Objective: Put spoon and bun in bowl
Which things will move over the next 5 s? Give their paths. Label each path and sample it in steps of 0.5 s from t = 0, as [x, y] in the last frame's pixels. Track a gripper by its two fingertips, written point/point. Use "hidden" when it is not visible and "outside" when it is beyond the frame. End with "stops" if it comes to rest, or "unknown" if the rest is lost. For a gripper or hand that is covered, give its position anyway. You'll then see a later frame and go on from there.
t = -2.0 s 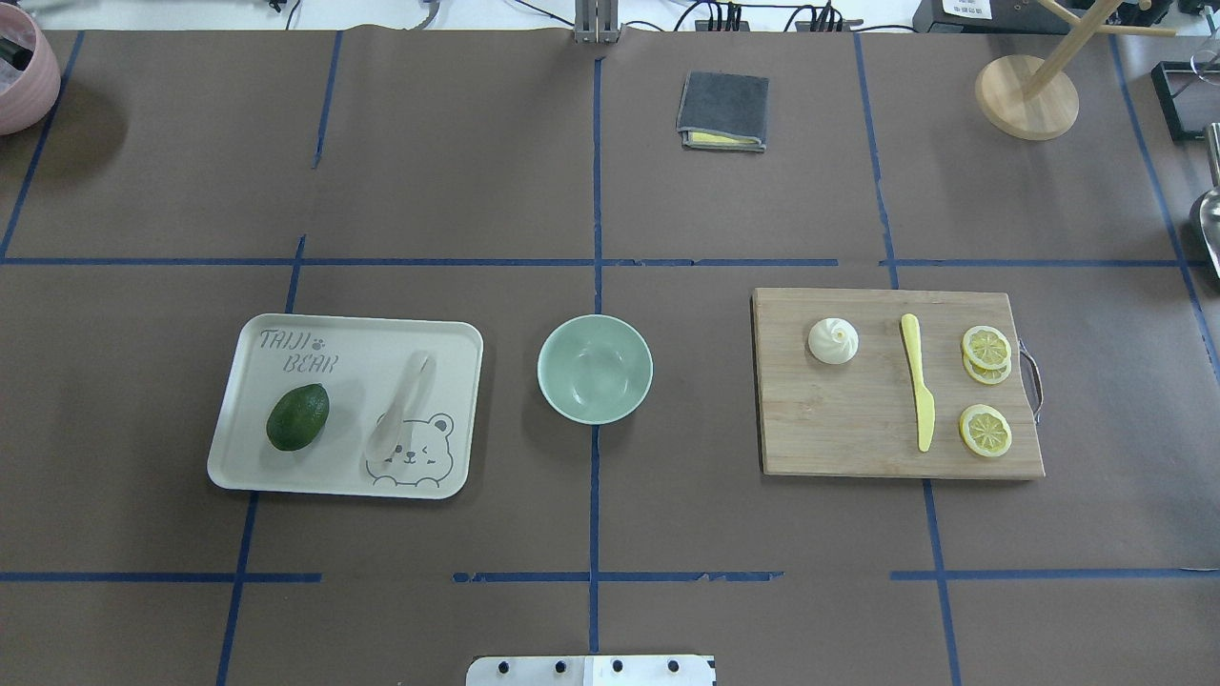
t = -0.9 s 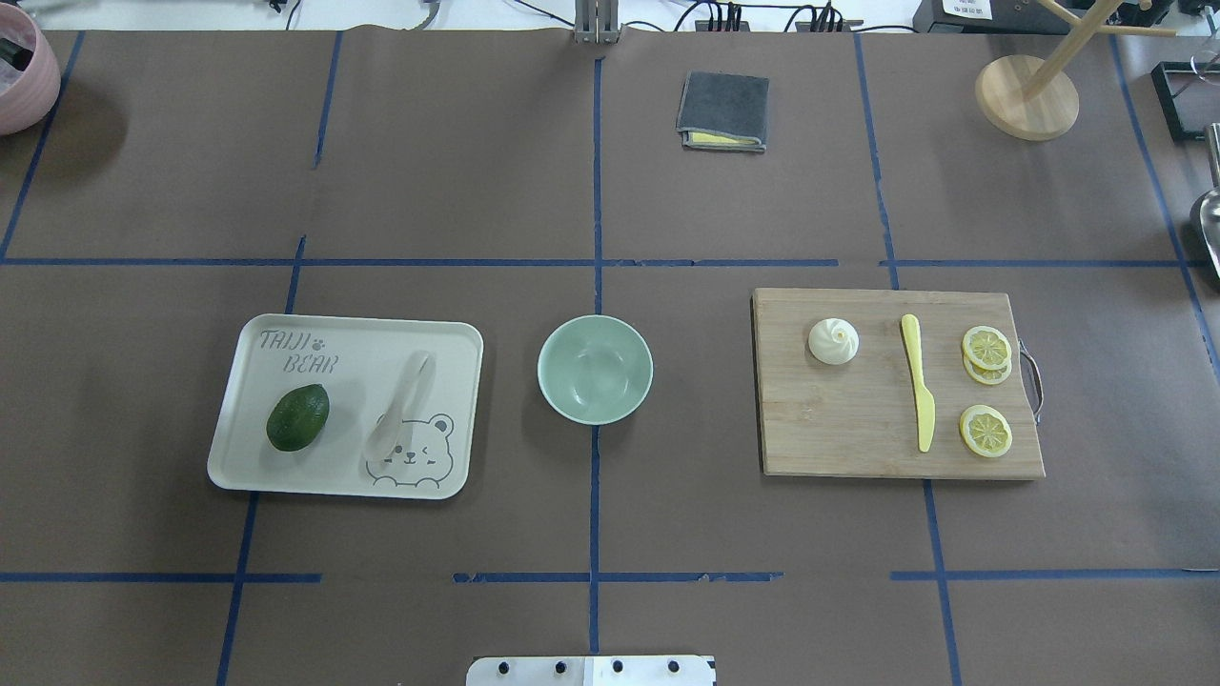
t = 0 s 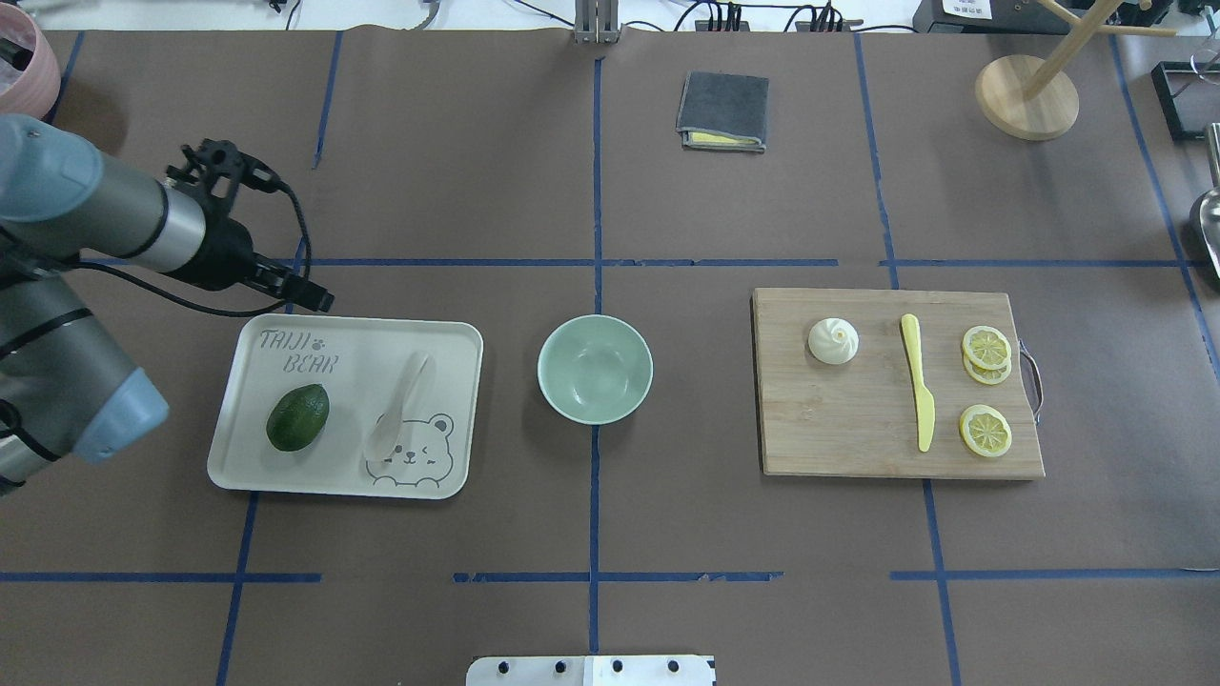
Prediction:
white ceramic spoon: [396, 408] [396, 408] [396, 408] [396, 408] [389, 410] [404, 404] [495, 380] [579, 344] [590, 352] stops
robot's left gripper: [271, 278]/[325, 304] [363, 332]/[419, 362] [375, 353]/[424, 381] [385, 365]/[424, 388] [397, 373]/[416, 384] [411, 376]/[415, 377] [498, 346]/[502, 347] [583, 304]/[587, 305] [583, 306]/[609, 308] [483, 276]/[551, 280] [407, 256]/[473, 269]
robot's right gripper: outside outside outside outside outside outside [1212, 327]/outside [1192, 327]/outside [1133, 325]/[1195, 321] [956, 304]/[1021, 313] [808, 328]/[875, 333]

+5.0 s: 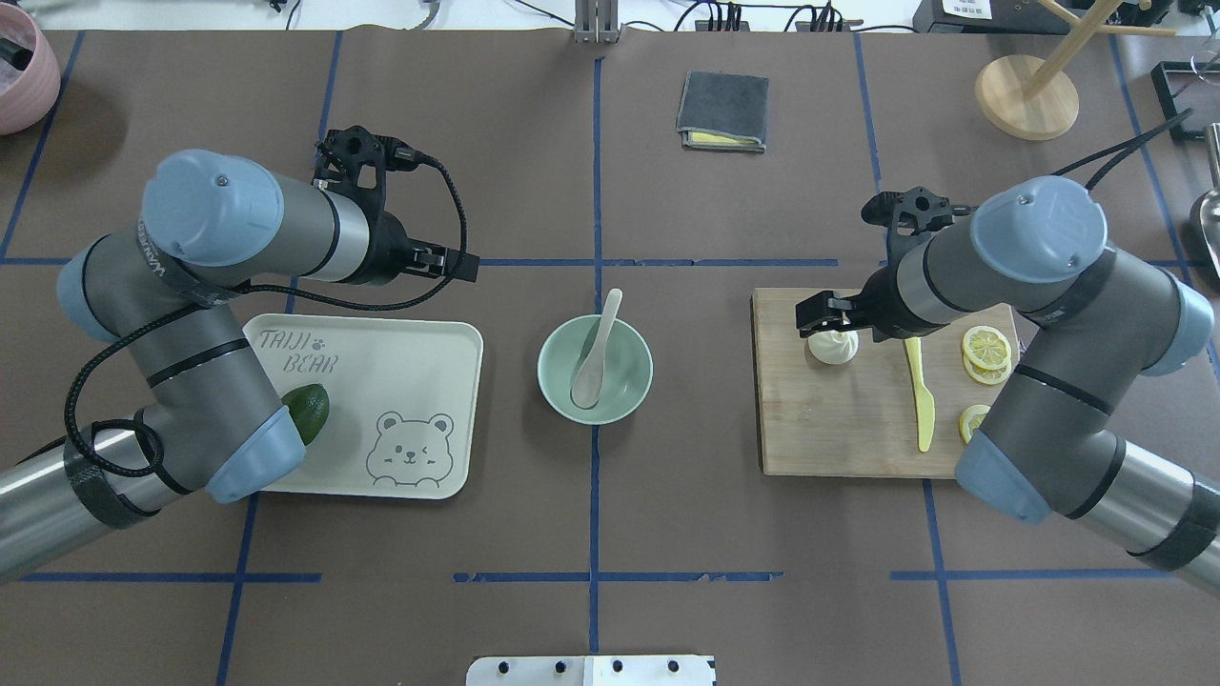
white steamed bun: [833, 341] [833, 341] [833, 341] [815, 335] [770, 321] [713, 347] [655, 375] [602, 400] stops
robot's left gripper: [406, 257]/[472, 270] [402, 260]/[468, 272] [399, 261]/[465, 273] [399, 261]/[465, 273] [395, 254]/[462, 266] [382, 256]/[450, 269] [381, 256]/[448, 269] [364, 255]/[432, 268] [269, 246]/[336, 269] [100, 220]/[159, 259] outside
robot's right gripper: [805, 330]/[872, 334] [802, 334]/[865, 336] [806, 341]/[862, 342] [821, 342]/[840, 342] [766, 322]/[775, 323] [632, 336]/[649, 341] [587, 349]/[632, 363] [574, 340]/[646, 362] [731, 297]/[801, 314] [1013, 267]/[1084, 266] outside

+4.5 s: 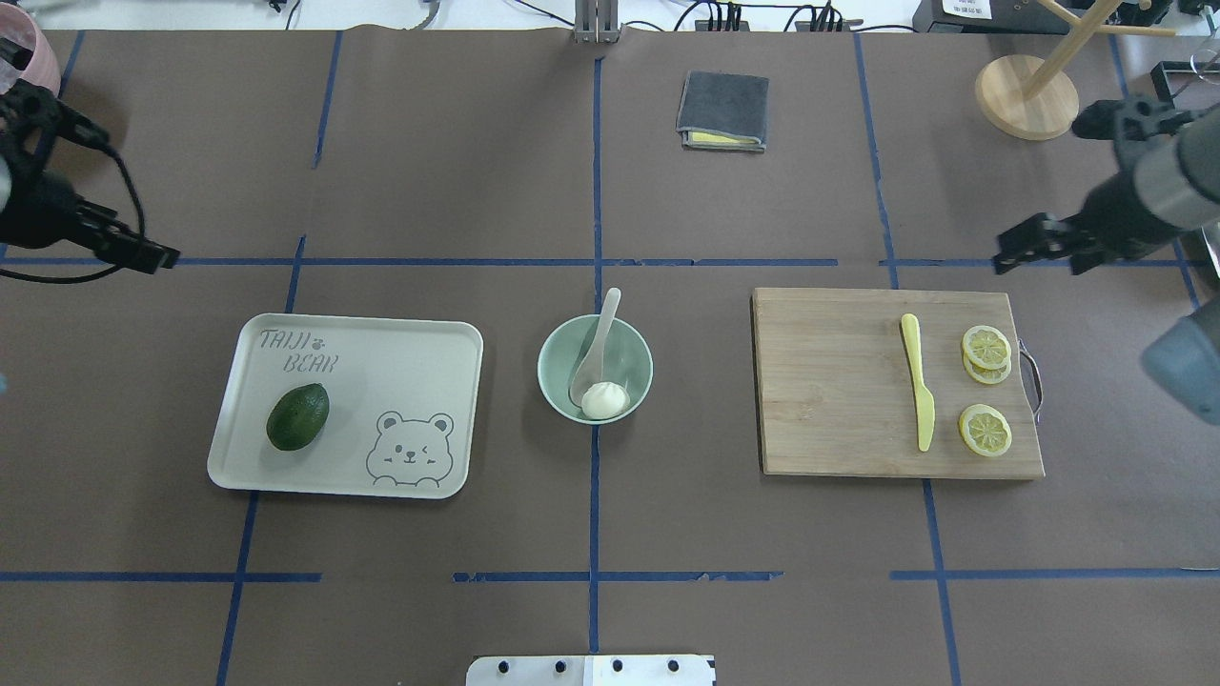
robot's left gripper: [115, 222]/[174, 260] outside outside outside outside outside outside outside outside stops
robot's right gripper: [993, 268]/[1065, 268] [1214, 281]/outside outside outside outside outside outside outside outside outside outside

